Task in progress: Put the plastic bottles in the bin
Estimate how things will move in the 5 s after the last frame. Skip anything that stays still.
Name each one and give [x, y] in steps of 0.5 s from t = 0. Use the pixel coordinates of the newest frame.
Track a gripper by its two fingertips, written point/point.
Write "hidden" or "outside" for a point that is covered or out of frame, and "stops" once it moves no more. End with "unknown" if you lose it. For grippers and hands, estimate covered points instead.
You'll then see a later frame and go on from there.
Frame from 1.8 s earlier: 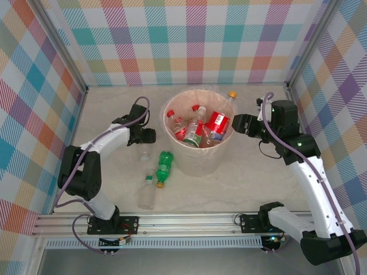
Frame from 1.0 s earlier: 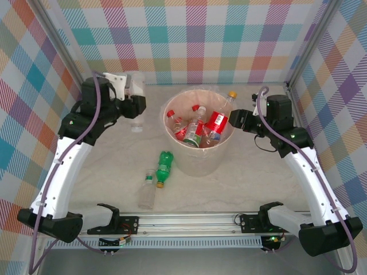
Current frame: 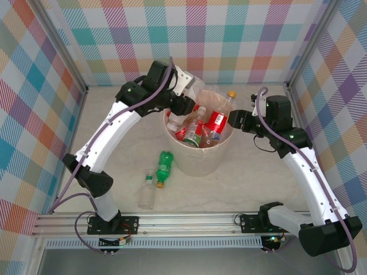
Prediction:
clear bottle with white label: [186, 102] [187, 105] [188, 108] stops
clear bottle with green neck band: [147, 191] [147, 191] [147, 191] [147, 191] [147, 191] [147, 191] [147, 191] [147, 191] [147, 191] [145, 184] [138, 131]
robot's left gripper: [182, 99]/[192, 105] [179, 101]/[195, 114] [183, 95]/[197, 105] [191, 101]/[200, 108] [189, 99]/[205, 111] [149, 91]/[172, 100] [128, 158]/[149, 157] [129, 196]/[151, 193] [138, 197]/[154, 194] [139, 192]/[151, 191] [129, 142]/[143, 142]
robot's right gripper: [228, 116]/[238, 119] [228, 116]/[237, 118] [228, 116]/[237, 118] [228, 116]/[238, 118] [232, 114]/[243, 116] [235, 114]/[247, 116] [237, 116]/[250, 119] [239, 114]/[251, 116] [239, 114]/[252, 117] stops

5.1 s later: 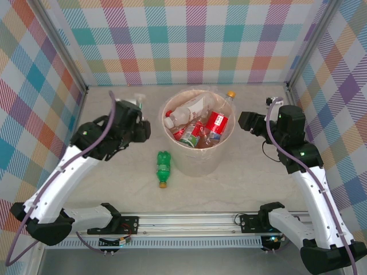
clear bottle with green neck band: [136, 119] [177, 112] [196, 114] [198, 118] [198, 120] [196, 123] stops
robot's left gripper: [131, 128]/[145, 127] [175, 103]/[186, 106] [189, 116]/[199, 121] [187, 109]/[202, 116] [192, 111]/[203, 117] [196, 114]/[205, 119] [193, 111]/[208, 119] [159, 93]/[180, 101] [129, 147]/[148, 144] [149, 163]/[167, 159] [156, 170]/[172, 167]
robot's right gripper: [242, 114]/[255, 117] [242, 116]/[256, 119] [241, 116]/[255, 119] [239, 114]/[252, 117] [235, 114]/[247, 116] [230, 114]/[241, 117] [229, 114]/[240, 117] [229, 114]/[240, 117] [229, 115]/[242, 118] [231, 118]/[246, 120] [235, 120]/[250, 122]

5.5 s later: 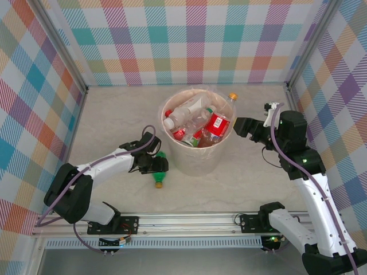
green bottle with yellow cap: [159, 168] [145, 149] [148, 111] [158, 105] [169, 104] [180, 103] [187, 104] [209, 112] [204, 119] [198, 128] [209, 135]
robot's left gripper: [153, 170]/[165, 169] [138, 152]/[150, 151] [140, 110]/[151, 115] [174, 112]/[183, 120] [175, 108]/[184, 115] [177, 106]/[185, 114] [178, 104]/[191, 115] [138, 107]/[159, 112] [152, 123]/[169, 120] [156, 122]/[172, 120] [156, 123]/[173, 120]
robot's right gripper: [235, 121]/[250, 123] [234, 121]/[249, 123] [222, 110]/[235, 105] [183, 105]/[194, 95] [178, 96]/[190, 87] [179, 95]/[194, 87] [179, 98]/[189, 93] [205, 107]/[215, 97] [195, 119]/[203, 109] [190, 133]/[196, 122] [191, 116]/[198, 104]

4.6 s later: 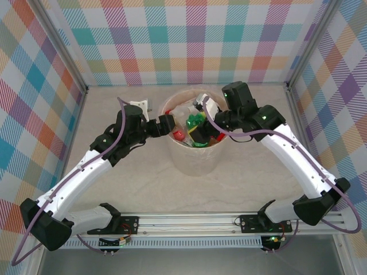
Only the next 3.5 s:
green bottle with yellow cap: [198, 129] [210, 136] stops
robot's left gripper: [156, 122]/[172, 119] [156, 123]/[173, 120] [156, 122]/[173, 120] [143, 104]/[164, 103] [99, 134]/[121, 128] [103, 142]/[123, 136] [109, 136]/[129, 132] [110, 137]/[130, 134]
robot's right gripper: [189, 133]/[196, 120] [191, 115]/[198, 105] [191, 124]/[197, 118] [215, 102]/[232, 94] [262, 119]/[283, 126] [254, 143]/[274, 149] [248, 132]/[267, 135] [247, 133]/[266, 135]

